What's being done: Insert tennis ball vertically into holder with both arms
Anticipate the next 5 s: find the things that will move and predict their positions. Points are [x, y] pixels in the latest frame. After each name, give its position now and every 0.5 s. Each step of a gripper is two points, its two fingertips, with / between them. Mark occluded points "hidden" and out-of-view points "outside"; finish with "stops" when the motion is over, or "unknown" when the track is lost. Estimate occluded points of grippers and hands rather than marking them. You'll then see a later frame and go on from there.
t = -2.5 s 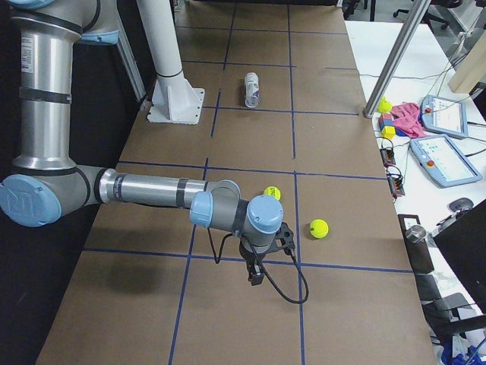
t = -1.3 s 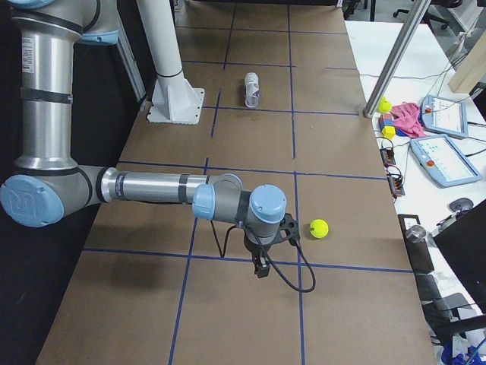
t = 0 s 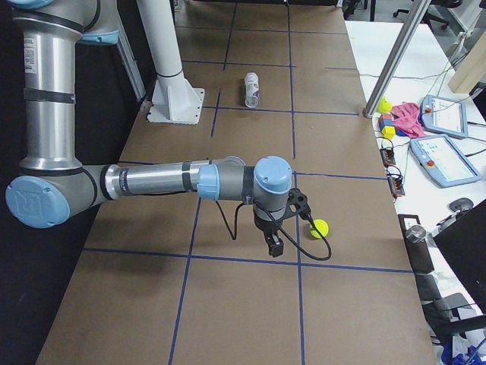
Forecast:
robot's left gripper: [299, 0]/[287, 7] [297, 15]/[283, 20] [290, 32]/[275, 34] [283, 44]/[267, 46] [278, 56]/[262, 61] [268, 66]/[252, 71] [263, 77]/[247, 82] [263, 84]/[247, 89] [261, 87]/[245, 92] [260, 90]/[245, 95] [261, 94]/[245, 99]

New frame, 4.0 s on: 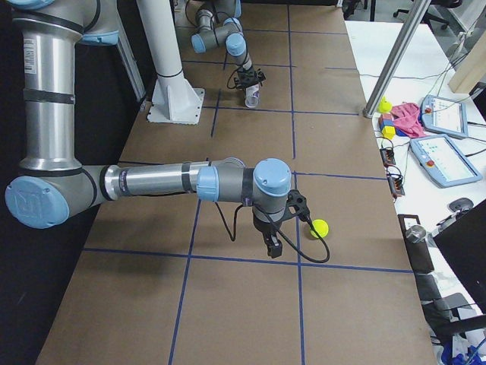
clear tennis ball can: [251, 90] [251, 90] [251, 90] [251, 90] [251, 90] [251, 90] [251, 89] [253, 82] [255, 75] [258, 73] [262, 73]
robot's left gripper: [261, 87]/[245, 92] [260, 90]/[245, 96] [261, 94]/[245, 99] [260, 94]/[245, 99] [260, 97]/[245, 102] [259, 98]/[244, 103] [258, 100]/[246, 104] [260, 94]/[247, 99] [264, 80]/[250, 86] [265, 70]/[251, 76] [265, 58]/[250, 62]

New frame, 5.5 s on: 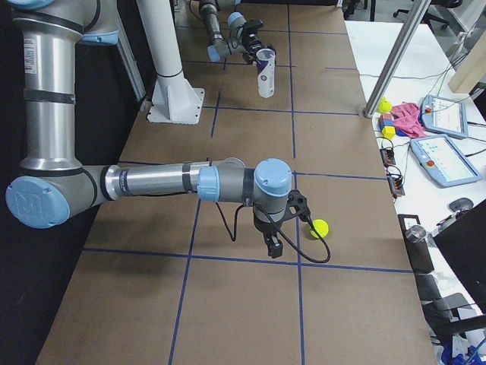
clear tennis ball can: [266, 74] [271, 82] [275, 88] stops
robot's left gripper: [276, 66]/[262, 71] [282, 76]/[271, 80] [285, 81]/[275, 86] stops
robot's right gripper: [261, 228]/[272, 253] [261, 227]/[272, 253] [264, 224]/[276, 249] [264, 221]/[276, 246] [265, 216]/[278, 240] [274, 201]/[288, 223] [276, 184]/[286, 205] [274, 173]/[282, 192] [272, 178]/[280, 195] [270, 185]/[278, 202] [271, 190]/[279, 206]

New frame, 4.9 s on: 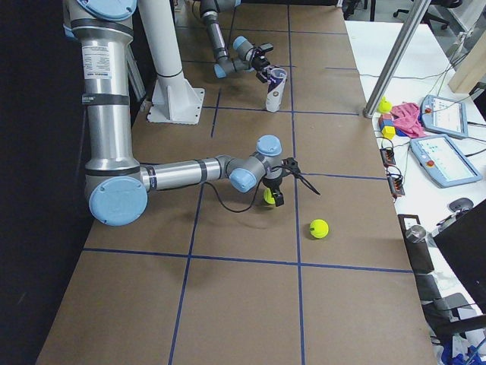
yellow tennis ball with logo: [272, 195] [272, 196] [273, 161] [274, 126] [276, 91] [279, 74] [282, 58] [282, 55] [281, 59] [280, 64] hidden
robot's right gripper: [270, 189]/[278, 205] [270, 190]/[278, 206] [272, 181]/[279, 192] [273, 140]/[279, 151] [275, 92]/[278, 103] [280, 61]/[281, 72] [284, 50]/[285, 60] [281, 57]/[282, 66] [281, 63]/[281, 71] stops

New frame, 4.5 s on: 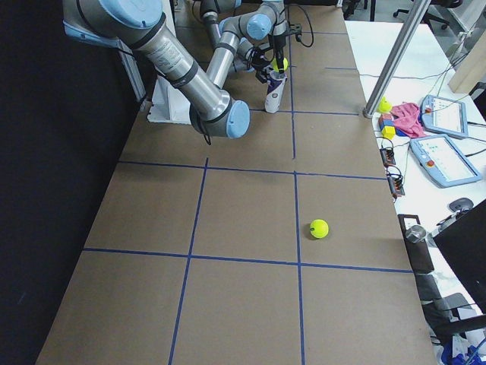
robot's right gripper: [281, 65]/[282, 73] [280, 61]/[281, 73] [279, 59]/[281, 71] [287, 71]/[291, 85] [300, 97]/[309, 111] [305, 128]/[318, 142] [318, 161]/[334, 176] [312, 187]/[329, 203] [314, 209]/[331, 225] [314, 218]/[331, 233] [312, 218]/[328, 233]

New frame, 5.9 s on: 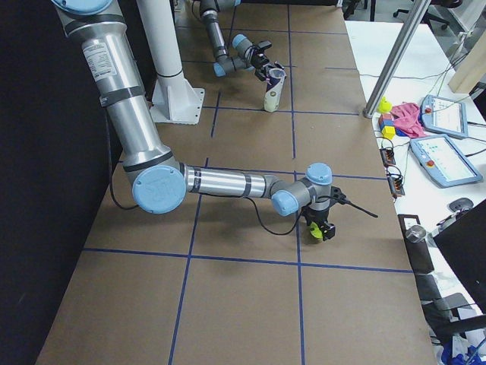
yellow tennis ball: [319, 230] [322, 202] [318, 166] [300, 112] [288, 85] [276, 58] [276, 61] [277, 64] [277, 67] hidden hidden
robot's right gripper: [310, 225]/[325, 239] [317, 216]/[328, 226] [316, 166]/[325, 177] [293, 103]/[298, 114] [275, 63]/[277, 73] [277, 53]/[278, 62] [280, 55]/[281, 63] [277, 57]/[278, 65] [276, 54]/[278, 66] stops

